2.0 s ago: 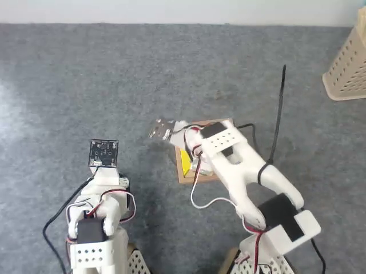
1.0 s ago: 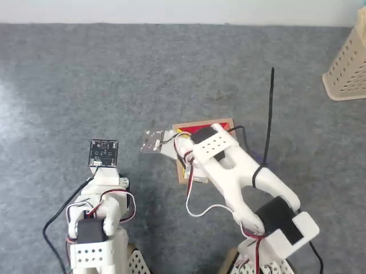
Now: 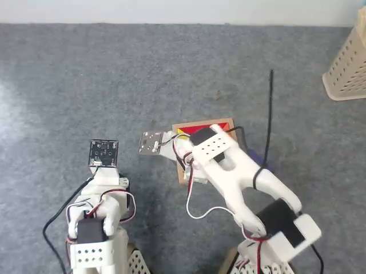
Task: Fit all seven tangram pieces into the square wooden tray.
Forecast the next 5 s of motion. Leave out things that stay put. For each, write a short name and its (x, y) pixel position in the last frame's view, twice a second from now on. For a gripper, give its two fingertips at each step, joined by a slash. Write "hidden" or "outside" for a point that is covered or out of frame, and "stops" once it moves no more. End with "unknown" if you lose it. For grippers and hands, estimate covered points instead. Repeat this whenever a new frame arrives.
right gripper: (198, 172)/(201, 162) (199, 168)/(204, 159) (199, 165)/(207, 157) (196, 167)/(204, 158) (194, 170)/(202, 162) (200, 168)/(208, 160) (211, 164)/(219, 157) (212, 165)/(219, 159) (236, 149)/(244, 145) (246, 155)/(254, 151) (252, 162)/(260, 158)

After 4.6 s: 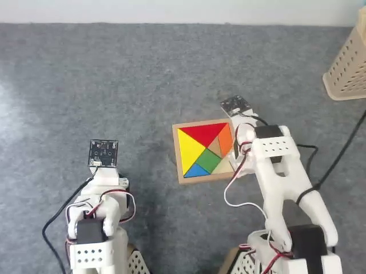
purple triangle piece: hidden hidden hidden (266, 161) (283, 148) (275, 150) (281, 144) (283, 141) (283, 141) (283, 141) (280, 143)
right gripper: (248, 158)/(256, 154) (253, 163)/(261, 159) (254, 164)/(261, 160) (261, 158)/(269, 154) (277, 146)/(285, 144) (267, 148)/(275, 145) (275, 142)/(283, 139) (281, 136)/(288, 137) (283, 133)/(288, 138) (282, 133)/(285, 139) (282, 134)/(285, 140)

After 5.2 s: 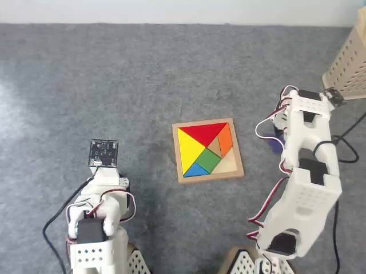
purple triangle piece: (280, 144) (265, 152) (261, 158) (259, 158) (257, 159) hidden (265, 145) hidden hidden hidden (261, 154)
right gripper: (282, 135)/(285, 141) (268, 145)/(274, 145) (260, 150)/(266, 148) (257, 152)/(264, 151) (257, 156)/(264, 156) (259, 152)/(266, 151) (259, 147)/(266, 145) (259, 147)/(264, 143) (259, 149)/(265, 145) (259, 150)/(265, 147) (259, 151)/(266, 149)

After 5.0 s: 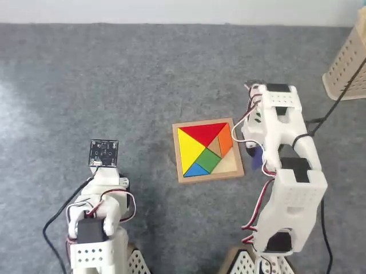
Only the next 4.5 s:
purple triangle piece: (261, 154) (261, 156) (261, 153) (251, 154) (228, 167) (226, 162) stops
right gripper: (259, 151)/(266, 149) (259, 153)/(265, 151) (259, 150)/(266, 149) (249, 149)/(256, 149) (225, 158)/(232, 159) (222, 153)/(229, 156) (221, 153)/(228, 156) (241, 136)/(248, 137) (257, 148)/(264, 148) (260, 159)/(267, 159)

